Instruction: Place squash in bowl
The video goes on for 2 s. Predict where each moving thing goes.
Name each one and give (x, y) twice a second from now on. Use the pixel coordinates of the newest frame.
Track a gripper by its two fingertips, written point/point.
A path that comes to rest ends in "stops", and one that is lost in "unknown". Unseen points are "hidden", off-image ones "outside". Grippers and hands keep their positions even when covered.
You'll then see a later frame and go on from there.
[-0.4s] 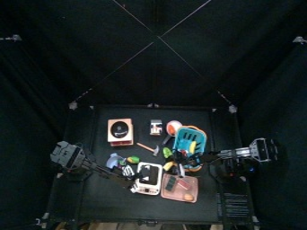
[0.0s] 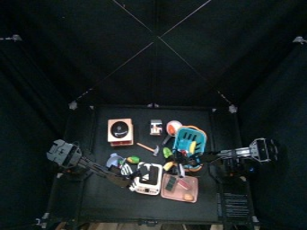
left gripper: (127, 168)/(135, 185) (118, 162)/(129, 178) (112, 159)/(123, 173) (112, 157)/(124, 171) (111, 155)/(124, 169)

